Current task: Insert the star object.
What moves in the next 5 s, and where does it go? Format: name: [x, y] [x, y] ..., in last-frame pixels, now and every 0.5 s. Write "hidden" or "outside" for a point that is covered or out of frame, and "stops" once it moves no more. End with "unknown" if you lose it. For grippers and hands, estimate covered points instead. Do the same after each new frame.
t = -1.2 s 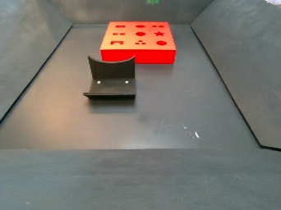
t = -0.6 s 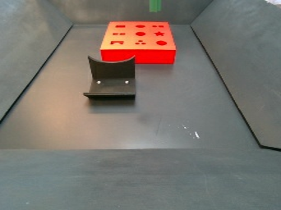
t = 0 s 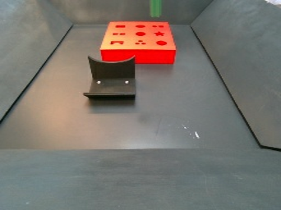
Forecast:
green star peg: [155, 8] [150, 10] [152, 10] [154, 13] [157, 16] [158, 16] stops

